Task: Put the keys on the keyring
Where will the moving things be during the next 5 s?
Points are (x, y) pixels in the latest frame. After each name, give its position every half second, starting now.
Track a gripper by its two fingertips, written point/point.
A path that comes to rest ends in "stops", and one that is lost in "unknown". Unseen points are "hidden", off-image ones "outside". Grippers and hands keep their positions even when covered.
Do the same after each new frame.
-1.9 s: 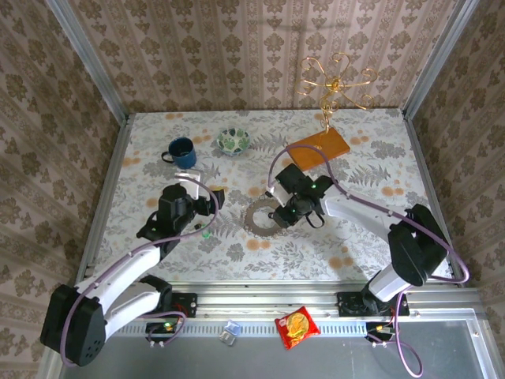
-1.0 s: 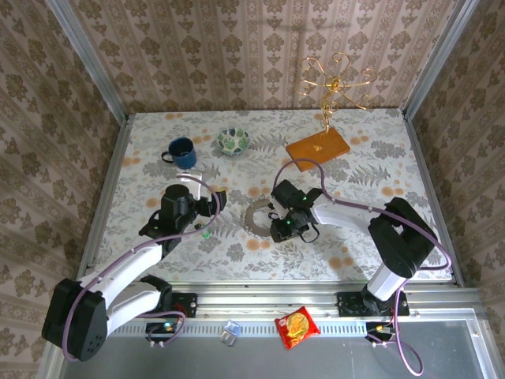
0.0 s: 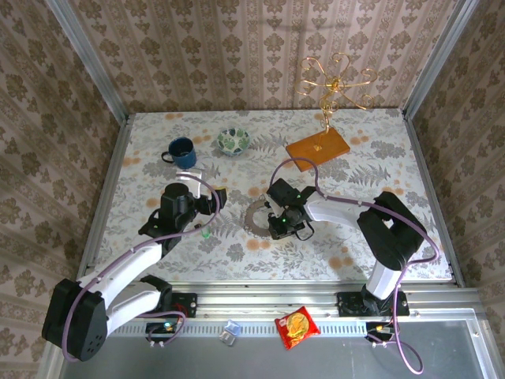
metal disc keyring with small rings: (264, 217) (264, 217) (266, 216) (269, 223) (265, 227) (266, 232) (267, 231) (265, 231) (262, 231) (265, 231) (267, 231)
robot's left gripper: (198, 184)/(222, 188) (197, 184)/(222, 188) (201, 179)/(223, 186) (217, 180)/(231, 193) (248, 201)/(251, 210) (259, 213)/(259, 220) (262, 217)/(262, 222) (261, 220)/(261, 220) (263, 218)/(263, 218) (264, 218)/(264, 218) (262, 212)/(263, 222)
robot's right gripper: (274, 235)/(277, 234) (276, 235)/(276, 235) (279, 221)/(279, 221) (279, 218)/(279, 218) (274, 220)/(274, 220) (268, 219)/(268, 219) (264, 219)/(264, 219) (264, 220)/(266, 212) (271, 223)/(272, 215) (267, 218)/(267, 214) (269, 218)/(269, 218)

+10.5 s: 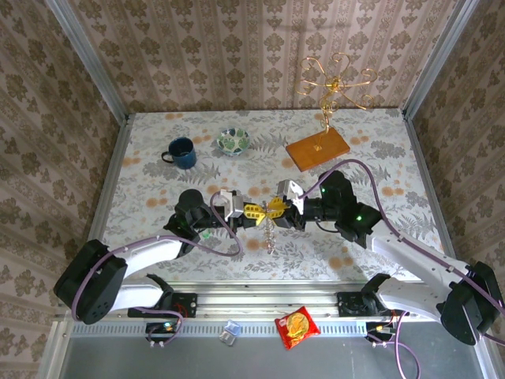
robot's right gripper: (267, 214)/(269, 207) (267, 211)/(267, 211) (266, 216)/(266, 216) (264, 214)/(264, 214) (271, 215)/(273, 206) (265, 209)/(265, 206) (265, 209)/(265, 209) (262, 215)/(262, 215) (269, 213)/(270, 204) (269, 214)/(270, 209) (265, 215)/(266, 207)

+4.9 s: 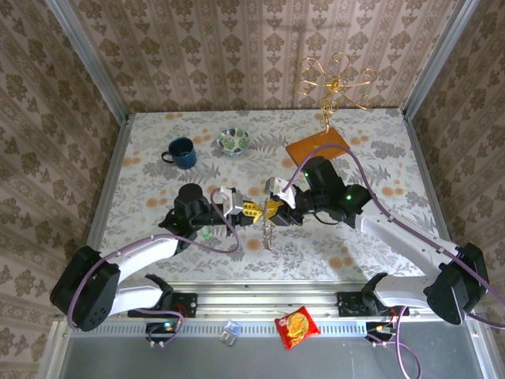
robot's left gripper: (263, 212)/(263, 213) (264, 212)/(264, 212) (264, 212)/(264, 212) (263, 209)/(263, 214) (263, 213)/(263, 216) (263, 213)/(263, 213) (264, 212)/(264, 212) (263, 208)/(264, 215) (260, 211)/(261, 222) stops

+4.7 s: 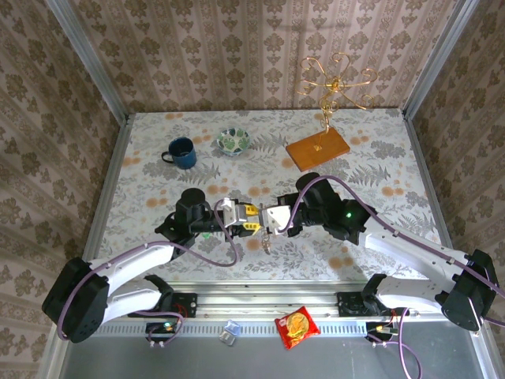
metal disc keyring with small rings: (265, 229) (264, 230) (264, 226) (264, 220) (267, 215) (269, 215) (270, 215) (270, 215) (271, 215) (272, 216) (268, 224)
robot's left gripper: (261, 214)/(262, 224) (261, 218)/(262, 220) (261, 215)/(261, 215) (262, 207)/(262, 207) (264, 203)/(264, 203) (265, 203)/(265, 203) (265, 202)/(265, 202) (265, 202)/(265, 202) (255, 195)/(260, 203) (239, 190)/(244, 199) (255, 205)/(256, 212)
robot's right gripper: (264, 216)/(264, 216) (263, 218)/(263, 218) (266, 210)/(270, 200) (269, 193)/(277, 198) (267, 194)/(272, 200) (268, 194)/(274, 200) (268, 196)/(272, 200) (267, 198)/(268, 199) (268, 199)/(268, 199) (269, 200)/(269, 199) (263, 208)/(263, 207)

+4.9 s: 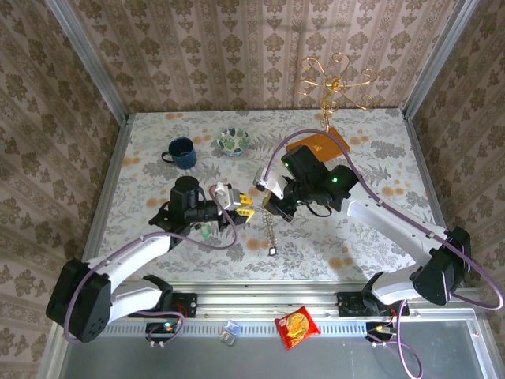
metal disc keyring with small rings: (269, 223) (261, 225) (262, 225) (261, 224) (261, 224) (262, 223) (264, 223) (261, 225) (261, 229) stops
robot's left gripper: (252, 203)/(254, 211) (259, 212)/(259, 217) (260, 212)/(260, 218) (260, 215)/(260, 218) (260, 217)/(260, 217) (259, 214)/(259, 214) (261, 216)/(261, 216) (260, 209)/(261, 216) (260, 216)/(260, 221) stops
robot's right gripper: (265, 206)/(265, 206) (257, 212)/(257, 211) (255, 211)/(255, 211) (253, 212)/(253, 212) (252, 213)/(253, 212) (268, 215)/(271, 202) (261, 214)/(262, 208) (262, 213)/(262, 213) (260, 219)/(260, 219) (269, 220)/(270, 213) (264, 222)/(264, 215)

